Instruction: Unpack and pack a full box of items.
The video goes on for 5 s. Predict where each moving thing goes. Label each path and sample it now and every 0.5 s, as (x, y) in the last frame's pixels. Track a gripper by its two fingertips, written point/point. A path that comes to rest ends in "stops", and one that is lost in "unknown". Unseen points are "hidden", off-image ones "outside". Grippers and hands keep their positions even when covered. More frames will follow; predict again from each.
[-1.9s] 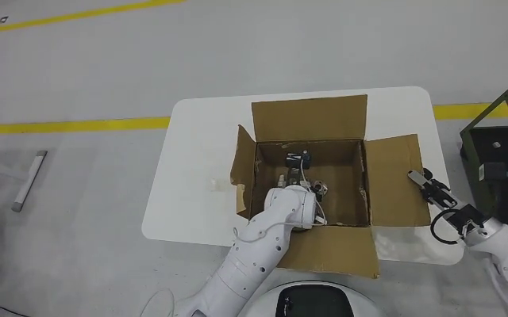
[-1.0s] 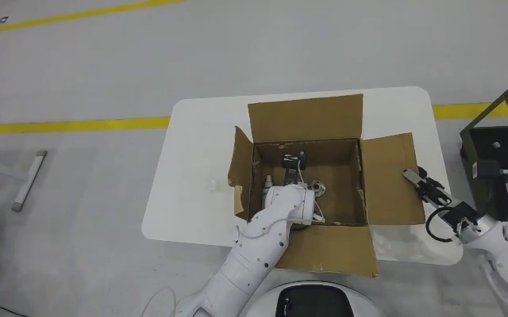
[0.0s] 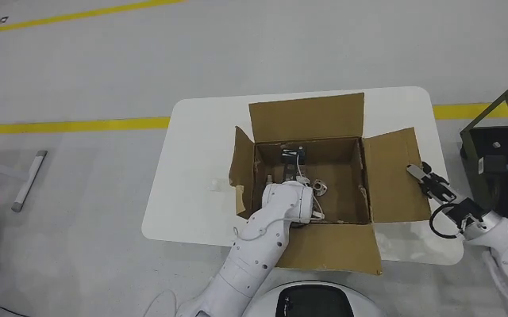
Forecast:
cardboard box: (319, 181) (329, 177) (336, 174) (334, 174) stops
clear water bottle: (291, 190) (269, 160) (241, 139) (199, 154) (212, 188) (219, 202) (224, 202) stops
white spray bottle: (269, 198) (282, 195) (293, 193) stops
round metal flange: (318, 188) (327, 185) (334, 182) (331, 182) stops
robot's left gripper: (287, 186)/(310, 189) (282, 160)/(307, 161) (228, 134)/(256, 131) (182, 163)/(208, 158) (195, 195)/(217, 192) (214, 202)/(235, 201) (204, 201)/(246, 198) (200, 199)/(243, 195) stops
robot's right gripper: (407, 165)/(407, 165) (428, 151)/(428, 151) (427, 156)/(427, 156) (424, 158)/(424, 158) (422, 159)/(422, 159) (420, 158)/(422, 160) (449, 137)/(465, 136) (350, 158)/(365, 149) (336, 164)/(336, 164) (314, 160)/(315, 160) (308, 158)/(309, 158)

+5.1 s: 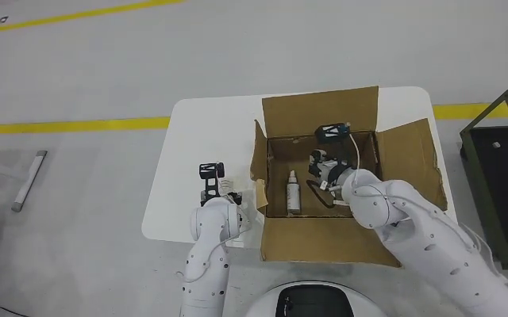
white spray bottle: (294, 194) (294, 194) (294, 194) hidden hidden hidden hidden (314, 193) (315, 193) hidden hidden
robot's right gripper: (309, 158)/(309, 158) (309, 173)/(309, 173) (287, 179)/(309, 178) (285, 184)/(307, 183) (285, 184)/(304, 183) (292, 175)/(309, 175) (283, 180)/(313, 179) (280, 183)/(319, 182) (283, 184)/(324, 185) (291, 188)/(318, 188) (291, 190)/(313, 189)

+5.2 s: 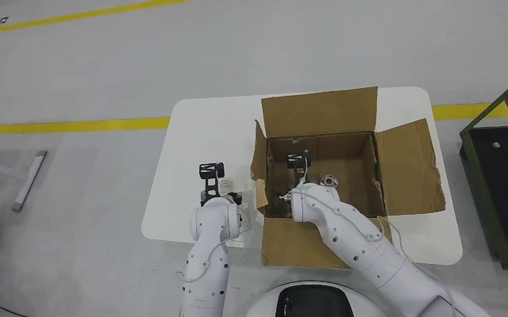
white spray bottle: hidden (307, 179) (339, 151) (373, 154) (487, 150) (458, 214) (428, 227) (419, 228) (418, 229) hidden hidden
robot's right gripper: (295, 190)/(310, 189) (294, 170)/(304, 172) (341, 137)/(345, 141) (344, 141)/(348, 145) (490, 126)/(497, 131) (446, 204)/(459, 206) (415, 215)/(436, 217) (432, 184)/(468, 192) (413, 120)/(414, 120) (326, 159)/(326, 158) (326, 159)/(327, 159)

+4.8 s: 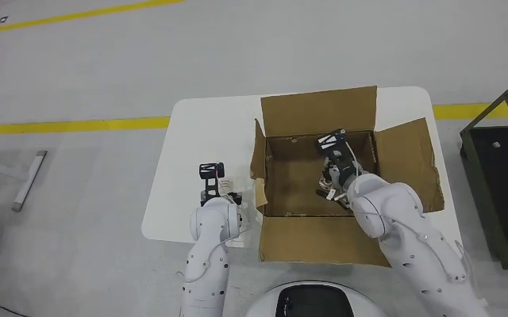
round metal flange: (328, 182) (328, 182) hidden hidden hidden hidden (309, 167) (326, 149) (393, 138) (470, 162) (449, 189)
robot's right gripper: (327, 159)/(327, 159) (323, 166)/(324, 166) (317, 175)/(330, 167) (320, 183)/(336, 173) (319, 185)/(333, 176) (322, 179)/(327, 176) (307, 165)/(312, 163) (321, 145)/(322, 145) (401, 130)/(401, 129) (476, 158)/(479, 160) (453, 183)/(460, 185)

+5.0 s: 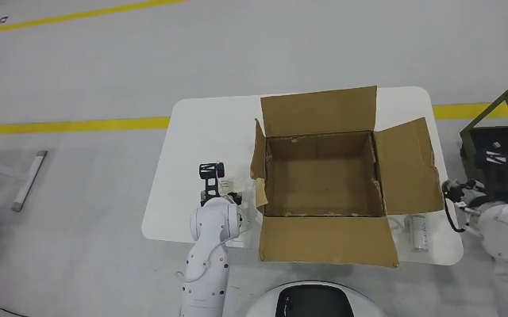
clear water bottle: (226, 203) (226, 203) (226, 203) (226, 203) (226, 203) (226, 203) (226, 203) (226, 203) (226, 203) (225, 203) (214, 195)
round metal flange: (449, 189) hidden (429, 214) (429, 214) (429, 214) (429, 214) (429, 214) hidden hidden hidden hidden
robot's left gripper: (200, 199)/(243, 195) (200, 199)/(243, 195) (200, 199)/(243, 195) (200, 199)/(243, 195) (200, 199)/(243, 195) (200, 199)/(243, 195) (200, 199)/(243, 195) (198, 202)/(240, 199) (197, 202)/(237, 201) (203, 206)/(241, 206) (210, 206)/(230, 205)
robot's right gripper: (453, 183)/(460, 185) (436, 203)/(443, 205) (418, 205)/(445, 212) (463, 160)/(464, 160) (437, 123)/(437, 123) (371, 127)/(371, 127) (366, 129)/(366, 129) (366, 132)/(366, 132) (362, 135)/(362, 135) (358, 134)/(358, 134) (357, 135)/(357, 134)

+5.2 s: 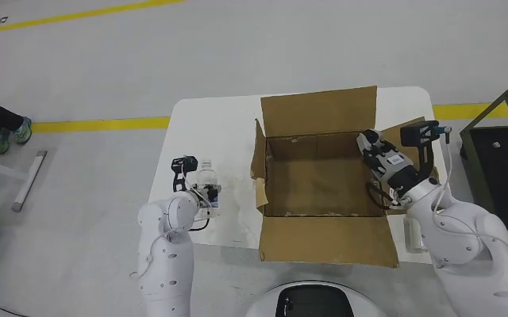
clear water bottle: (207, 189) (207, 157) (219, 138) (243, 142) (272, 153) (273, 157) (256, 155) (267, 157) (291, 161) (311, 166) (315, 172)
robot's left gripper: (199, 191)/(220, 188) (181, 149)/(204, 144) (222, 132)/(248, 136) (234, 134)/(259, 139) (275, 148)/(300, 156) (270, 155)/(294, 159) (246, 152)/(269, 153) (283, 146)/(308, 151) (300, 160)/(327, 163) (300, 163)/(326, 165) (302, 174)/(328, 174)
robot's right gripper: (356, 135)/(356, 135) (363, 138)/(364, 138) (375, 145)/(375, 145) (386, 147)/(386, 147) (416, 145)/(417, 145) (418, 149)/(418, 149) (408, 147)/(408, 147) (421, 138)/(422, 138) (456, 140)/(457, 140) (445, 144)/(446, 144) (436, 142)/(437, 142)

